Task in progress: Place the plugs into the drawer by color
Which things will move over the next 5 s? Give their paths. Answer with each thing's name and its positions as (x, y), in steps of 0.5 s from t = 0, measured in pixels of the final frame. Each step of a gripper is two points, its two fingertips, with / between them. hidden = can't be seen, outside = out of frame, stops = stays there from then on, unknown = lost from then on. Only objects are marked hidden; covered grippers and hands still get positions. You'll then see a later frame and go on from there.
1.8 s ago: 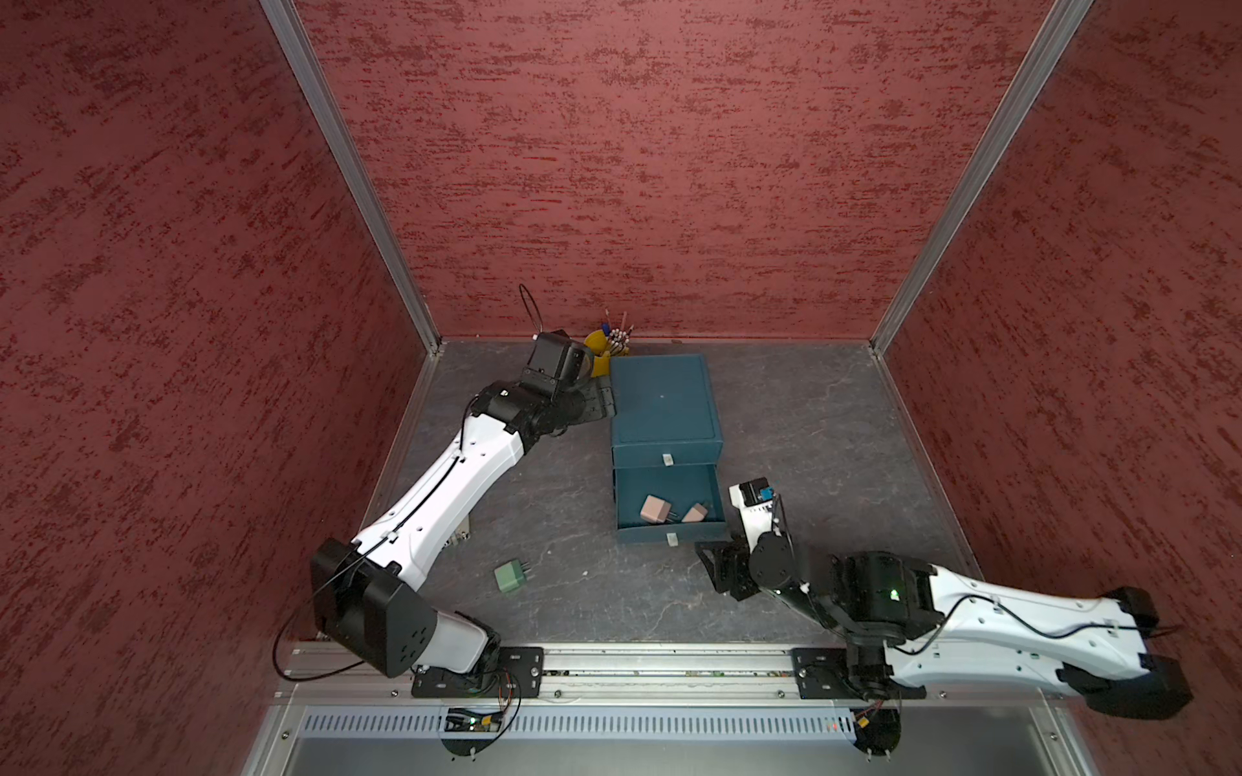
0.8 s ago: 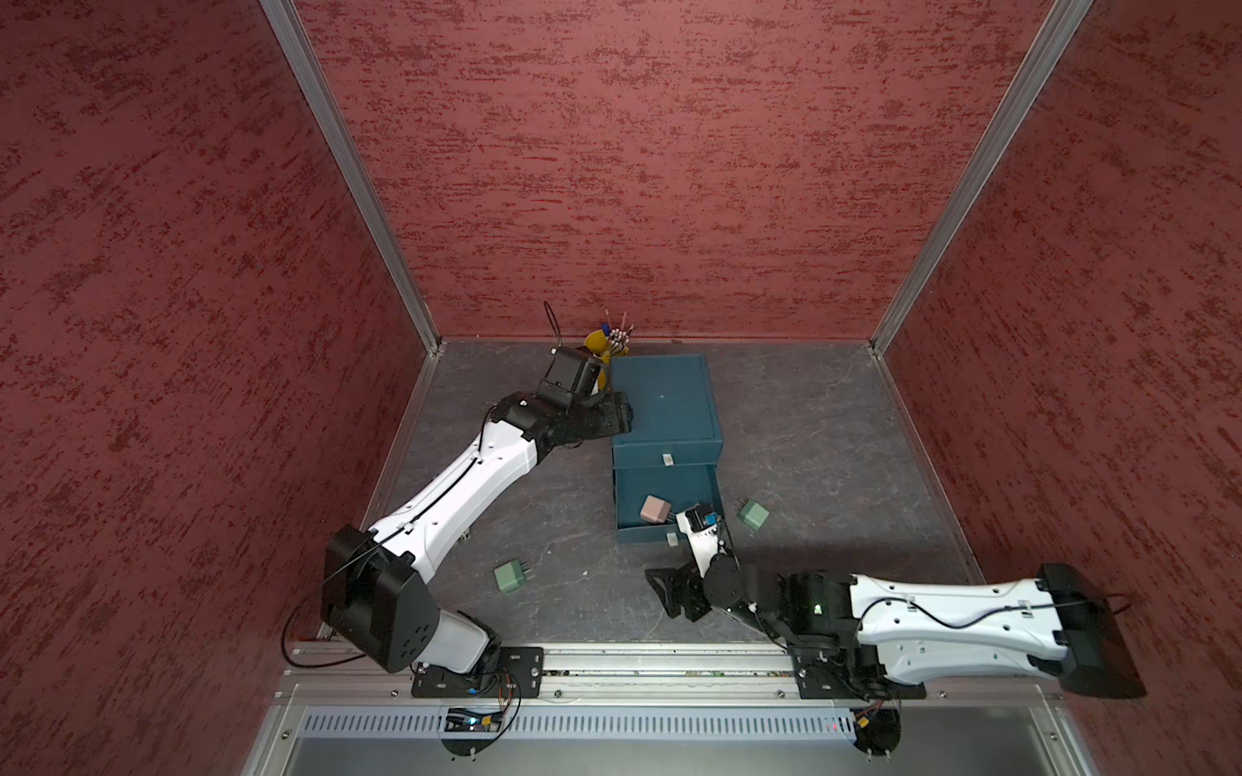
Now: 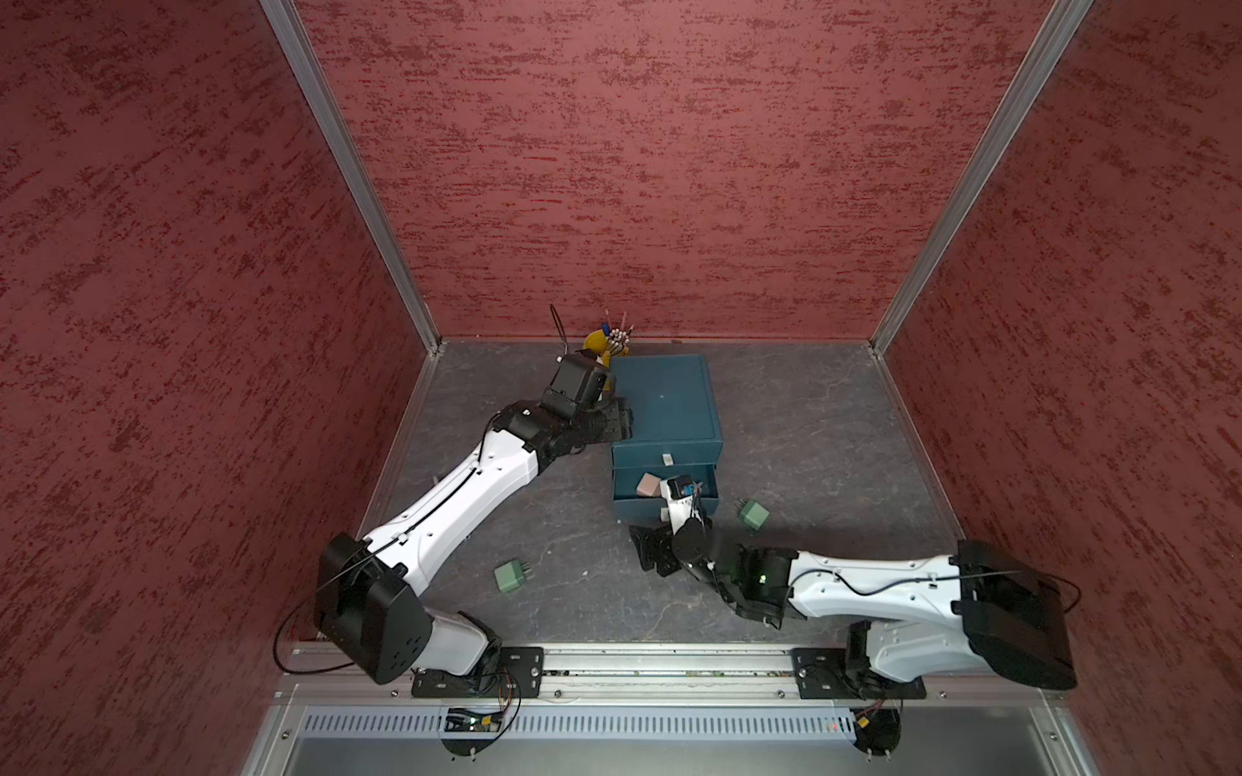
teal middle drawer: (666, 479) (664, 460) (664, 448) stops
teal bottom drawer: hidden hidden (660, 464) (660, 464) (660, 464) (660, 464) (660, 461) (660, 468) (662, 482) (662, 500) (662, 513)
robot's right gripper: (631, 528)/(670, 513) (625, 494)/(664, 482) (631, 490)/(669, 479) (688, 516)/(709, 520) (662, 518)/(672, 523) (661, 503)/(667, 507) (662, 491)/(666, 494) (666, 498)/(666, 499) (664, 519)/(665, 519) (658, 542)/(660, 542) (660, 547)/(684, 550)

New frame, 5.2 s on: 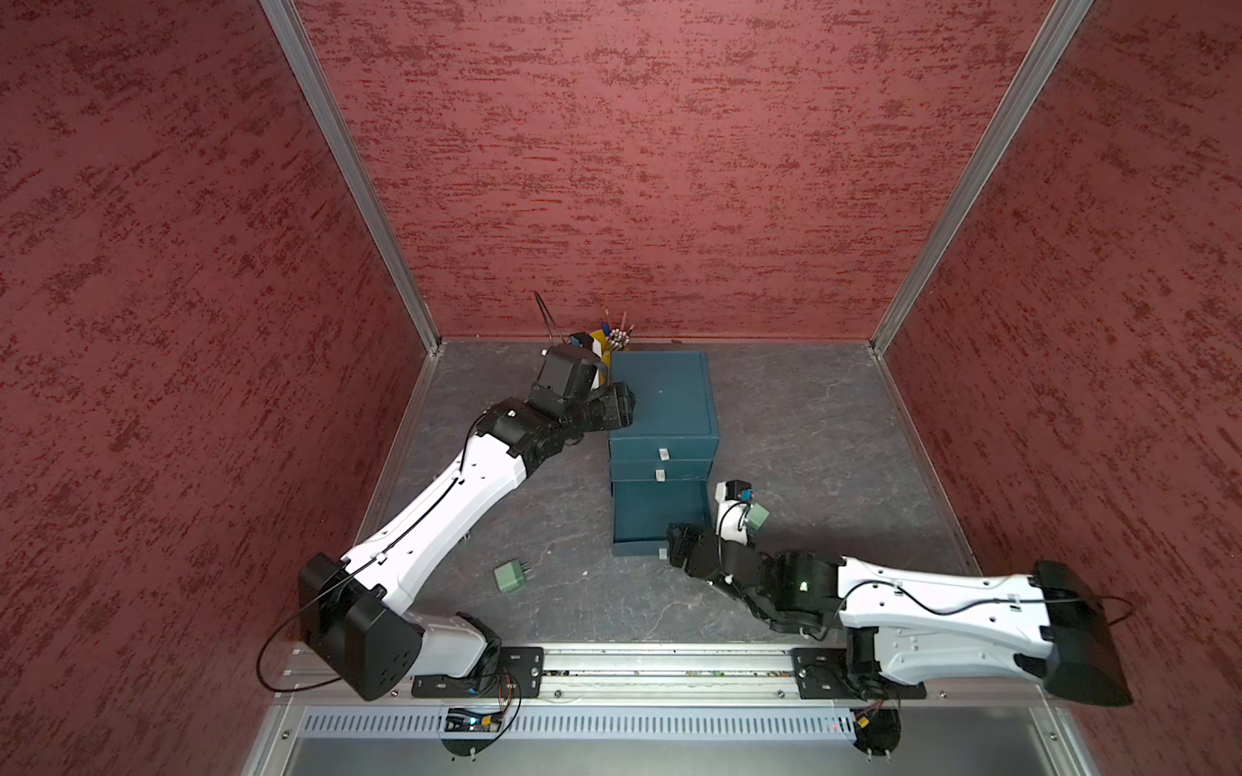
green plug: (753, 514) (753, 514) (753, 514) (753, 514) hidden hidden hidden (716, 504) hidden (664, 528) (664, 528)
robot's left gripper: (601, 402)/(634, 398) (577, 417)/(613, 411) (567, 454)/(601, 449) (567, 459)/(601, 453) (569, 461)/(603, 456) (567, 467)/(601, 461) (557, 470)/(592, 463) (516, 499)/(552, 481) (493, 576)/(525, 543) (493, 601)/(519, 569) (505, 586)/(528, 560)
robot's right gripper: (669, 528)/(710, 535) (778, 506)/(820, 528) (751, 513)/(788, 529) (741, 508)/(776, 523) (744, 509)/(770, 521) (747, 512)/(771, 522) (752, 508)/(774, 517) (703, 512)/(727, 511) (661, 513)/(697, 508) (683, 502)/(721, 499) (702, 513)/(737, 514)

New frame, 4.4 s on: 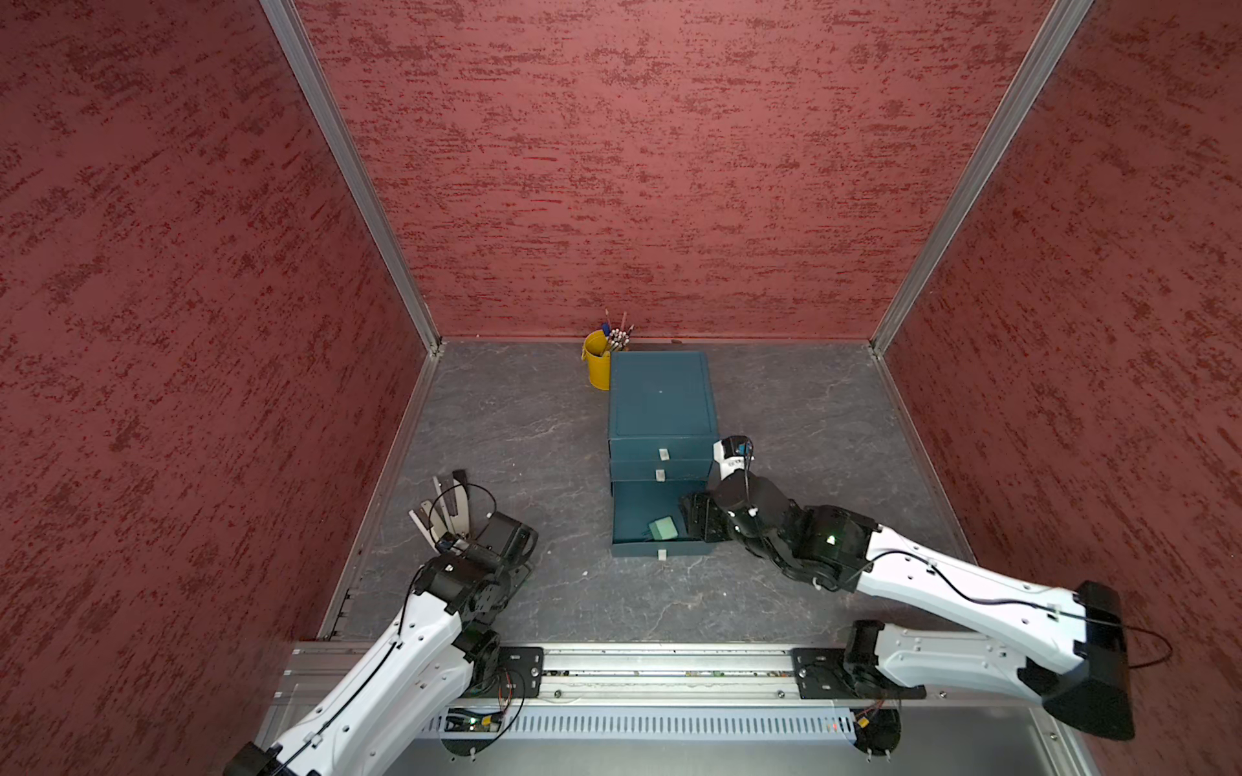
robot's left gripper: (491, 601)/(518, 568) (504, 587)/(528, 561) (505, 579)/(525, 559) (509, 575)/(527, 556) (508, 551)/(527, 533) (566, 499)/(590, 492) (634, 508)/(659, 512) (646, 510)/(670, 517) (647, 512)/(674, 520) (644, 498)/(684, 511) (573, 411)/(629, 411)
robot's right gripper: (678, 501)/(716, 498) (702, 514)/(738, 515) (700, 512)/(735, 514) (705, 511)/(739, 514) (709, 510)/(742, 514) (712, 509)/(744, 515) (717, 508)/(747, 515) (723, 513)/(754, 520) (721, 515)/(751, 522) (693, 530)/(726, 527) (651, 568)/(681, 551)

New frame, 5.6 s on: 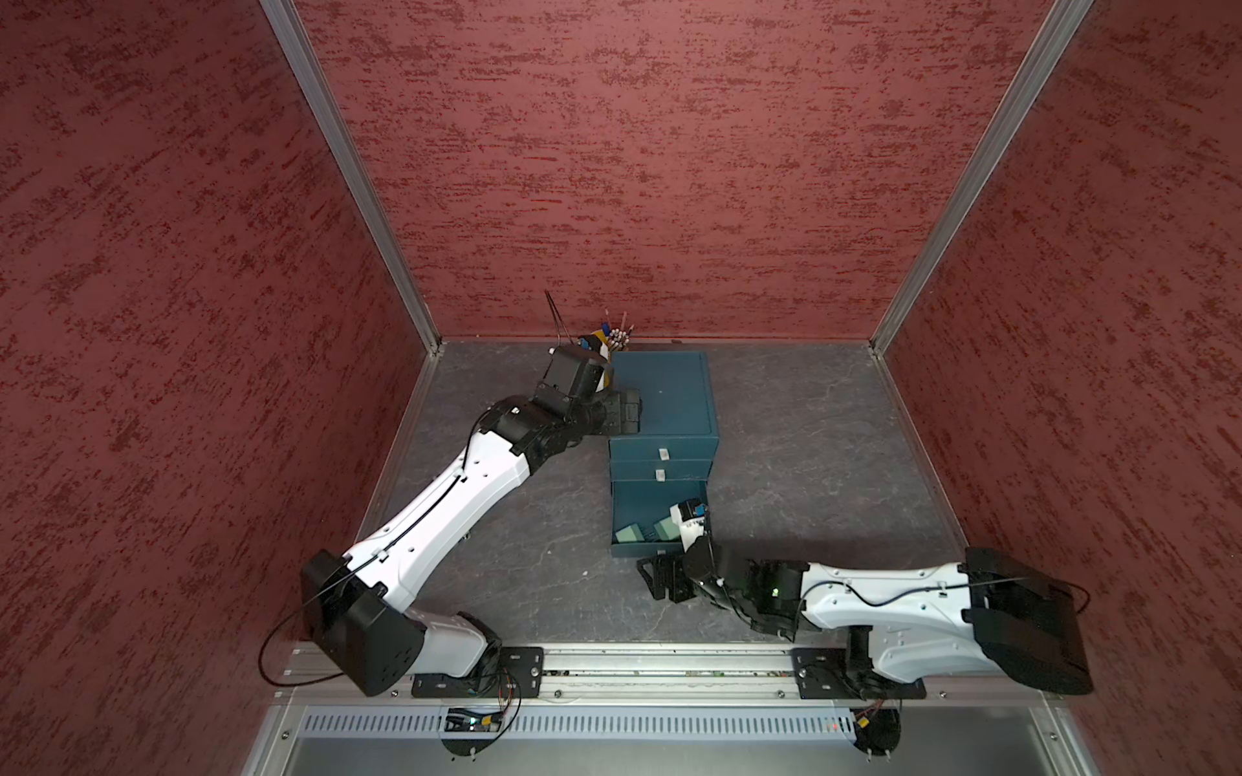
teal bottom drawer: (662, 516) (662, 508) (662, 496) (660, 483) (660, 481) (660, 481) (660, 481) (660, 481) (660, 477) (660, 460) (660, 460)
green plug: (668, 530) (668, 520) (666, 508) (666, 495) (666, 493) (666, 493) (666, 493) (666, 493) (666, 493) hidden hidden
green plug: (631, 533) (631, 526) (629, 514) (629, 500) (629, 499) (629, 499) (629, 499) (629, 499) (629, 499) hidden hidden
robot's left gripper: (590, 404)/(640, 405) (600, 419)/(642, 420) (600, 428)/(639, 430) (604, 429)/(642, 432) (603, 429)/(642, 432) (601, 428)/(640, 430) (601, 429)/(639, 431) (601, 430)/(639, 432) (601, 430)/(639, 432) (599, 432)/(637, 434) (591, 427)/(637, 430)
robot's right gripper: (637, 567)/(673, 557) (631, 554)/(671, 544) (627, 541)/(670, 529) (627, 514)/(670, 503) (634, 508)/(677, 496) (659, 530)/(689, 519) (684, 530)/(685, 530) (682, 527)/(687, 527) (658, 510)/(687, 507) (640, 488)/(675, 481) (656, 490)/(702, 474)

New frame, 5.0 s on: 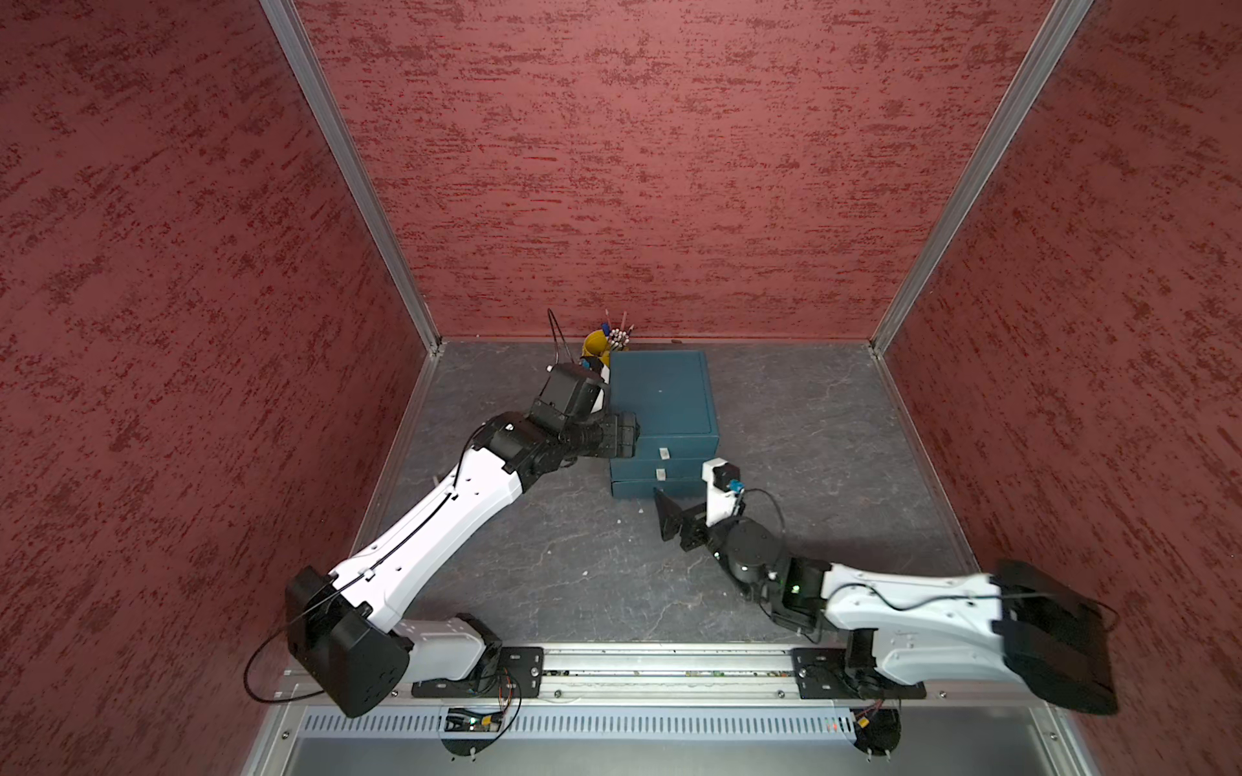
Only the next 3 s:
robot's left gripper: (591, 427)/(637, 430) (482, 357)/(543, 351) (432, 450)/(481, 432) (458, 439)/(506, 428) (474, 439)/(520, 432) (493, 428)/(537, 429) (487, 429)/(533, 427)
robot's right gripper: (656, 490)/(702, 474) (799, 431)/(863, 438) (836, 463)/(887, 482) (802, 437)/(849, 444) stops

